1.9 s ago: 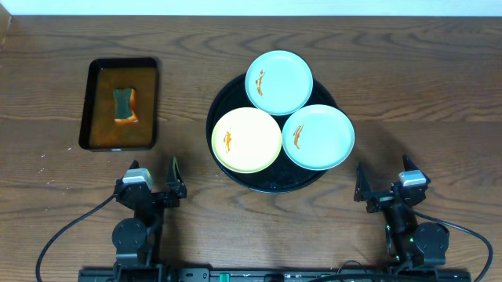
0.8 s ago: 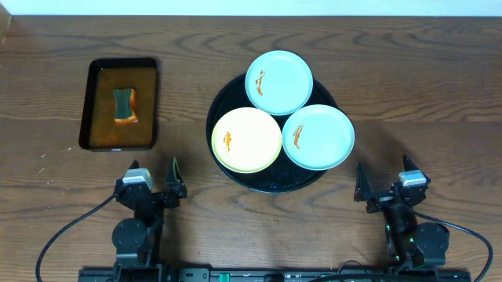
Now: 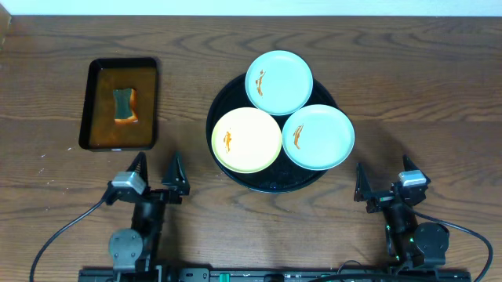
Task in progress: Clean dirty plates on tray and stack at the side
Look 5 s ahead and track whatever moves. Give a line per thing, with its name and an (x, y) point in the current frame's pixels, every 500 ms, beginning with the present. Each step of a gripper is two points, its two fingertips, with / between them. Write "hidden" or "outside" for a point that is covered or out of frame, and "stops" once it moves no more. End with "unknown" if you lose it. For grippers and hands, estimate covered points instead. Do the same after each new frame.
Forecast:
green and orange sponge: (125, 106) (125, 106) (125, 106) (125, 106) (125, 106) (125, 106) (123, 102) (117, 91) (111, 82) (105, 81) (112, 91)
robot's left gripper: (143, 152)/(175, 151) (106, 148)/(143, 135) (87, 106)/(129, 94) (68, 93)/(104, 76) (100, 104)/(129, 92) (113, 107)/(139, 102) (124, 107)/(135, 106) (113, 83)/(114, 82) (116, 88)/(118, 88) (97, 76)/(99, 75) (110, 91)/(111, 90)

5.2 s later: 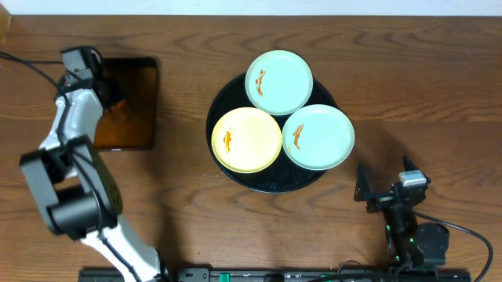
green and orange sponge: (115, 95) (81, 47) (89, 64) (74, 48) (58, 31) (115, 109) (90, 49) (221, 94) (246, 128) stops
robot's left gripper: (108, 90)/(109, 90) (87, 60)/(89, 59) (85, 65)/(87, 64) (112, 98)/(113, 97) (60, 40)/(62, 39) (110, 102)/(112, 101) (107, 63)/(109, 62) (227, 101)/(228, 101) (241, 129)/(255, 123) (243, 119)/(259, 116) (208, 85)/(240, 82)

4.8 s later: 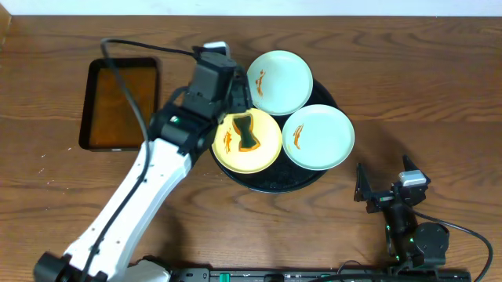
robot's left gripper: (215, 83)/(244, 80) (198, 88)/(231, 83) (188, 90)/(221, 83) (187, 96)/(220, 89) (187, 96)/(220, 89) (186, 97)/(220, 91) (186, 97)/(220, 91) (186, 98)/(220, 91) (186, 98)/(220, 91) (186, 98)/(220, 91) (192, 98)/(214, 93)
robot's right gripper: (359, 163)/(402, 156) (366, 162)/(417, 146) (354, 128)/(402, 96) (320, 65)/(341, 33) (284, 73)/(316, 62) (271, 92)/(283, 88) (271, 119)/(282, 116) (264, 127)/(281, 122) (268, 129)/(282, 124) (270, 125)/(277, 122) (273, 129)/(278, 127)

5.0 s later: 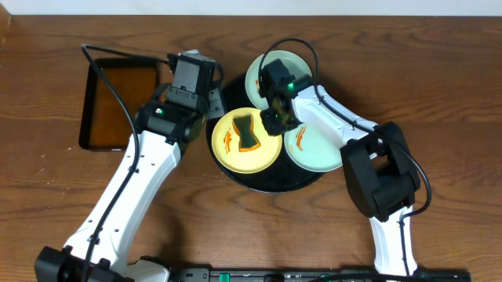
green and orange sponge: (246, 132) (246, 132) (246, 132) (246, 132) (246, 132) (247, 133) (248, 133) (250, 132) (244, 133) (232, 136) (223, 140)
robot's left gripper: (192, 98)/(214, 93) (207, 104)/(226, 100) (226, 123)/(248, 117) (239, 128)/(259, 124) (238, 129)/(255, 126) (238, 133)/(253, 129) (243, 138)/(256, 134) (248, 135)/(250, 134) (248, 137)/(249, 136) (223, 140)/(225, 139) (228, 142)/(229, 141)

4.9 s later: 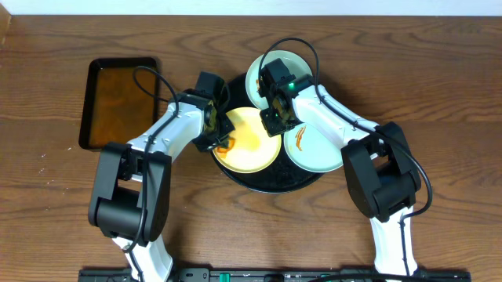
green and orange sponge: (223, 139) (223, 143) (224, 147) (222, 134) (237, 135) (229, 136) hidden hidden (120, 118) (116, 121) (116, 121)
yellow plate: (246, 140) (246, 140) (246, 140) (245, 139) (245, 139) (245, 139) (244, 140) (244, 140) (246, 131) (255, 114) (258, 109)
robot's left gripper: (221, 140)/(223, 139) (242, 147)/(244, 146) (225, 156)/(226, 155) (219, 136)/(220, 136) (234, 137)/(236, 136) (226, 139)/(227, 138) (211, 138)/(212, 137) (165, 105)/(166, 104) (111, 120)/(112, 118) stops
robot's right gripper: (275, 128)/(275, 128) (275, 128)/(275, 128) (275, 128)/(275, 128) (275, 128)/(275, 128) (275, 128)/(275, 128) (275, 128)/(275, 128) (274, 129)/(274, 129) (276, 131)/(276, 131) (275, 118)/(275, 118) (281, 87)/(281, 87) (272, 73)/(272, 73)

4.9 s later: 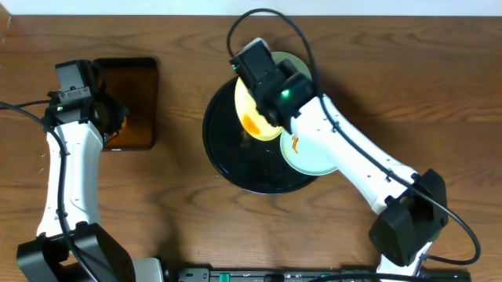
green and orange sponge: (116, 121) (116, 121) (116, 121) (116, 121) (116, 121) (116, 121) (116, 121) (117, 121) (124, 117) (128, 116) (146, 112)
yellow plate: (261, 105) (246, 127) (242, 131) (240, 132) (240, 132) (240, 132) (243, 130) (255, 103) (248, 99) (241, 110) (247, 112)
robot's left gripper: (109, 120)/(110, 119) (109, 120)/(110, 119) (109, 121)/(110, 119) (109, 121)/(110, 119) (109, 121)/(110, 119) (109, 121)/(110, 119) (109, 121)/(110, 119) (110, 120)/(111, 119) (123, 115)/(124, 114) (123, 115)/(125, 114) (137, 114)/(138, 113)
robot's right gripper: (278, 76)/(278, 76) (252, 75)/(252, 75) (277, 90)/(290, 82) (269, 114)/(284, 107) (261, 112)/(277, 103) (262, 120)/(272, 114) (269, 112)/(269, 112) (279, 80)/(279, 80) (265, 74)/(265, 74) (254, 78)/(254, 78) (274, 93)/(274, 93)

